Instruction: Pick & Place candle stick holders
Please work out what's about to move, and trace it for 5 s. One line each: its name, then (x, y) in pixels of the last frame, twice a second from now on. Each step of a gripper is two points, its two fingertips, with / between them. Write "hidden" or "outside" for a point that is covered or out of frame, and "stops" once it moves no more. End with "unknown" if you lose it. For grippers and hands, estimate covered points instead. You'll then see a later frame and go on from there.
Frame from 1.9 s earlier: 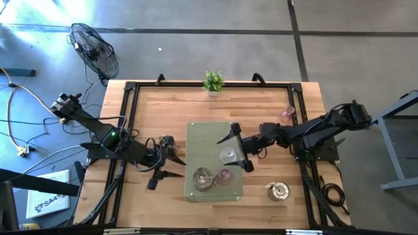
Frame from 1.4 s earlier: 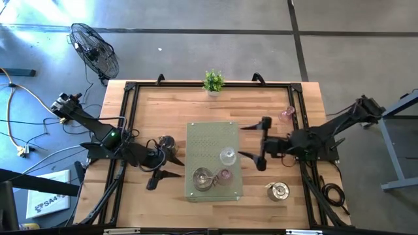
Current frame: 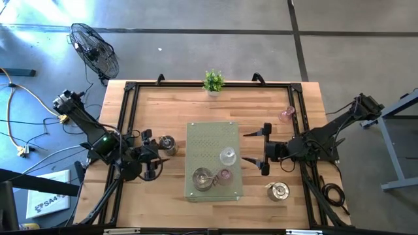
robot's left gripper: (169, 149)/(170, 159) (168, 143)/(170, 152) (167, 141)/(170, 150) (167, 143)/(169, 155) (166, 140)/(170, 158) (154, 136)/(156, 154) (154, 130)/(159, 147) (161, 132)/(161, 148) (165, 128)/(166, 143) (168, 137)/(167, 151) (168, 141)/(167, 154)

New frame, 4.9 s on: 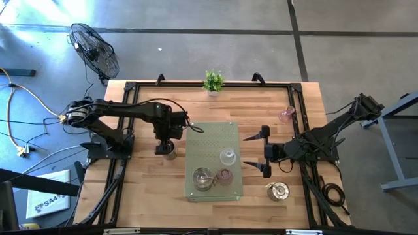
robot's left gripper: (168, 140)/(167, 153) (168, 142)/(167, 155) (169, 139)/(168, 153) (170, 137)/(170, 153) (171, 137)/(171, 153) (168, 143)/(167, 159) (168, 140)/(169, 157) (166, 142)/(166, 159) (171, 143)/(171, 160) stops

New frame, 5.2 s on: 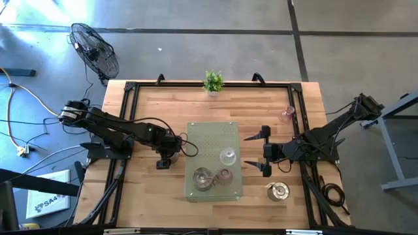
silver metal candle holder: (170, 153) (170, 153) (171, 155) (172, 156) (173, 157) (173, 157) (173, 156) (174, 155) (176, 154) (166, 148) (161, 147)
robot's left gripper: (172, 146)/(171, 162) (173, 146)/(173, 162) (172, 149)/(171, 164) (174, 151)/(173, 165) (175, 153)/(173, 167) (174, 154)/(173, 168) (174, 152)/(172, 166) (176, 149)/(174, 163) (176, 148)/(176, 162) (165, 146)/(165, 161) (161, 140)/(161, 158)

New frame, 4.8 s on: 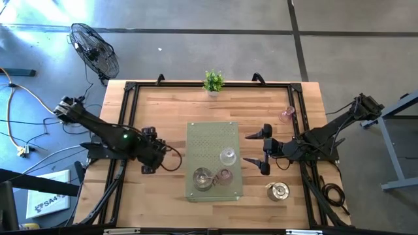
silver metal candle holder: (157, 148) (167, 146) (183, 139) (191, 143) (194, 153) (196, 157) (198, 157) stops
robot's left gripper: (160, 143)/(160, 159) (170, 137)/(168, 157) (187, 133)/(183, 153) (195, 132)/(191, 151) (199, 145)/(193, 161) (202, 150)/(195, 166) (204, 152)/(197, 167) (206, 150)/(199, 167) (207, 151)/(199, 168) (208, 148)/(201, 165) (208, 147)/(201, 164)

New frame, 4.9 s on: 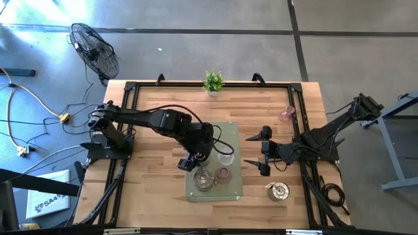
robot's left gripper: (208, 148)/(201, 165) (208, 145)/(202, 164) (209, 141)/(203, 160) (211, 140)/(205, 160) (210, 133)/(203, 154) (185, 123)/(186, 144) (177, 118)/(179, 141) (159, 108)/(166, 128) (166, 122)/(169, 141) (173, 129)/(174, 148) (173, 129)/(174, 148)
robot's right gripper: (244, 160)/(245, 141) (244, 160)/(245, 141) (244, 160)/(245, 141) (244, 160)/(246, 141) (245, 146)/(252, 129) (261, 129)/(272, 118) (282, 118)/(298, 116) (279, 114)/(296, 113) (280, 113)/(297, 111) stops

